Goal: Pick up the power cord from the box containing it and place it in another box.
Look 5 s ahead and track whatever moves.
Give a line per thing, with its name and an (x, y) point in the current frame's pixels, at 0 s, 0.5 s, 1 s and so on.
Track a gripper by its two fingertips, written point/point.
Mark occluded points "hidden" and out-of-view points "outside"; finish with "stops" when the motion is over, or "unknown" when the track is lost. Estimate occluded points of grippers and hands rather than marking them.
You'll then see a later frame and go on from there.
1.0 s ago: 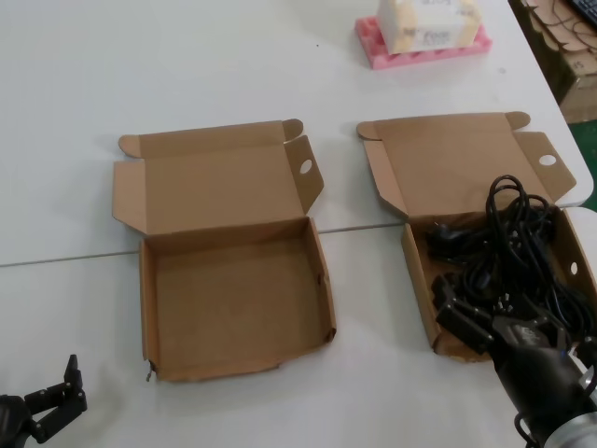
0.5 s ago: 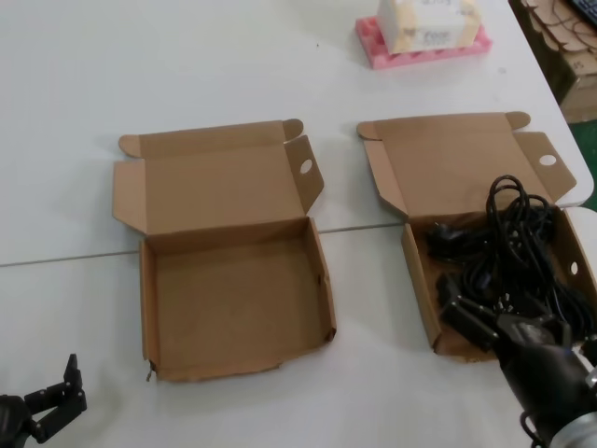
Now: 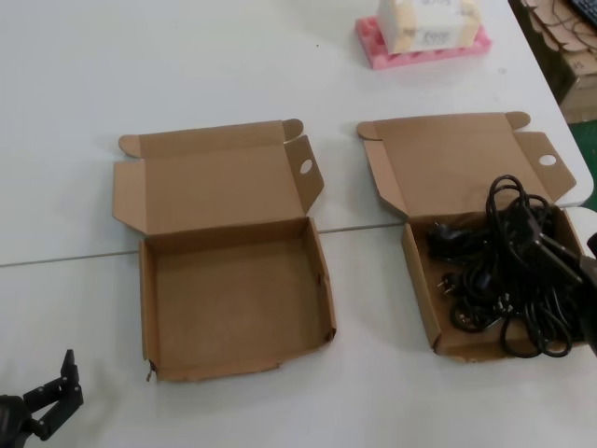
bundled black power cord: (546, 264) (546, 264) (546, 264) (546, 264) (546, 264) (546, 264) (546, 264) (546, 264) (546, 264) (546, 263) (551, 251)
robot's left gripper: (1, 337)/(99, 335) (16, 331)/(90, 330) (38, 325)/(72, 325) (50, 323)/(62, 323) stops
robot's right gripper: (525, 217)/outside (510, 247)/(589, 263) (513, 256)/(588, 267) (528, 258)/(590, 244) (552, 232)/(583, 221) (573, 226)/(584, 223) (559, 230)/(575, 227) (530, 242)/(571, 233) (518, 259)/(578, 246) (525, 261)/(573, 251) (542, 254)/(561, 250)

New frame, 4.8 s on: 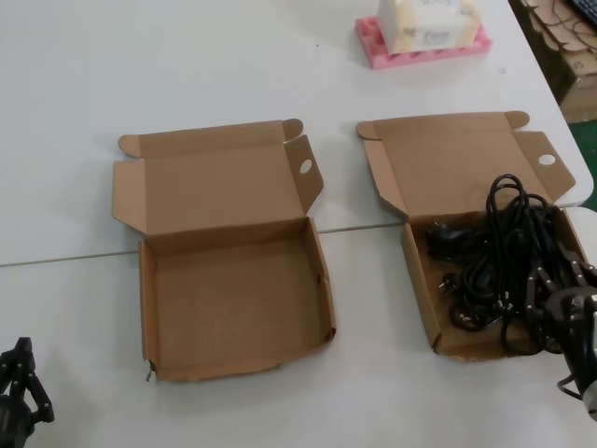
bundled black power cord: (547, 263) (557, 232) (537, 204) (407, 198) (336, 222) (264, 246) (251, 254) stops
robot's left gripper: (51, 323)/(61, 323) (51, 323)/(61, 323) (51, 323)/(61, 323) (51, 323)/(61, 323) (51, 323)/(61, 323) (51, 323)/(61, 323) (51, 323)/(61, 323) (51, 323)/(61, 323) (51, 323)/(61, 323) (49, 324)/(63, 323) (39, 325)/(71, 324)
robot's right gripper: (535, 256)/(565, 250) (552, 244)/(566, 242) (561, 172)/(577, 170) (398, 185)/(410, 184) (299, 221)/(310, 220) (271, 226)/(288, 224) (255, 216)/(294, 213) (277, 187)/(342, 190) (358, 102)/(432, 128) (387, 73)/(462, 105) (401, 101)/(476, 129)

